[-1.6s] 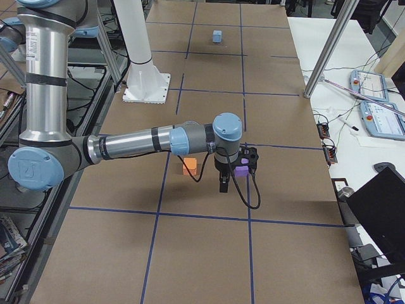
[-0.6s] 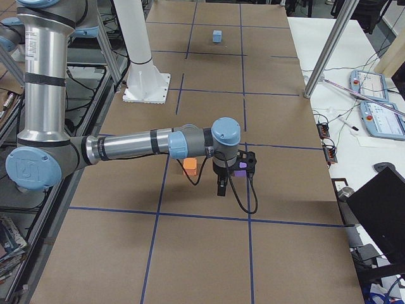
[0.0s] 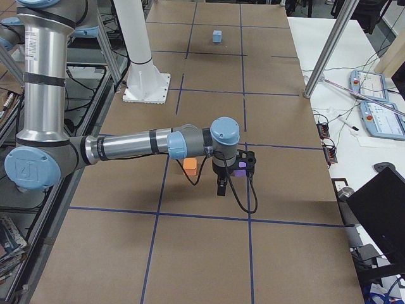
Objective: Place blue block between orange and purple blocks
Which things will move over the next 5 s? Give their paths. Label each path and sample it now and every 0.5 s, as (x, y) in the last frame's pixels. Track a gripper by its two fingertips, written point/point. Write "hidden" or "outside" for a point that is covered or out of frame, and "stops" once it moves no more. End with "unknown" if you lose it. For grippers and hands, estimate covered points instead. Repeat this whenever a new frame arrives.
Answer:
light blue block: (217, 37) (217, 37) (217, 37) (217, 37) (217, 49) (217, 63) (216, 77) (216, 83) (215, 86) stops
robot's left gripper: outside/(223, 4) (224, 7)/(222, 12) (221, 23)/(220, 27) (217, 35)/(217, 40) (216, 41)/(215, 46) (222, 49)/(222, 51) (216, 76)/(216, 80) (215, 90)/(214, 94) (219, 80)/(218, 86) (222, 50)/(222, 54) (220, 28)/(219, 31)
robot's right gripper: (223, 173)/(222, 193) (223, 172)/(222, 193) (222, 172)/(221, 192) (221, 171)/(220, 190) (221, 170)/(220, 190) (221, 168)/(221, 188) (220, 166)/(220, 186) (220, 162)/(220, 182) (227, 136)/(226, 153) (229, 94)/(225, 108) (228, 77)/(223, 88)

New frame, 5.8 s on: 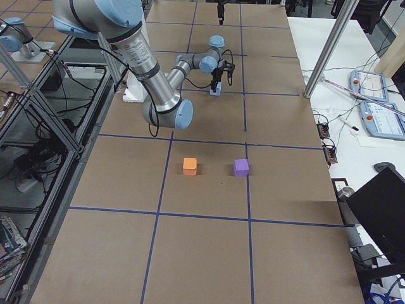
light blue block: (215, 88) (217, 92) (218, 106) (218, 137) (218, 151) (218, 164) (218, 166) (218, 167) (218, 167) hidden hidden
robot's left gripper: (220, 26)/(219, 29) (220, 26)/(219, 29) (220, 26)/(219, 29) (220, 26)/(219, 29) (220, 26)/(219, 29) (220, 26)/(219, 29) (220, 26)/(219, 29) (220, 26)/(219, 29) (223, 26)/(221, 30) (234, 11)/(229, 18) (235, 1)/(232, 6)
robot's right gripper: (219, 83)/(215, 93) (217, 87)/(215, 94) (220, 99)/(218, 105) (216, 140)/(217, 147) (217, 156)/(218, 165) (219, 161)/(220, 168) (218, 162)/(218, 170) (218, 155)/(218, 170) (222, 151)/(221, 168) (224, 170)/(223, 192) (220, 183)/(220, 207)

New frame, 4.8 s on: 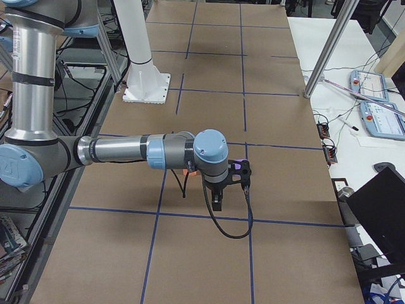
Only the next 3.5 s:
robot's right gripper: (220, 182)/(219, 206) (223, 178)/(224, 201) (223, 175)/(224, 197) (223, 173)/(224, 196) (223, 172)/(224, 194) stops

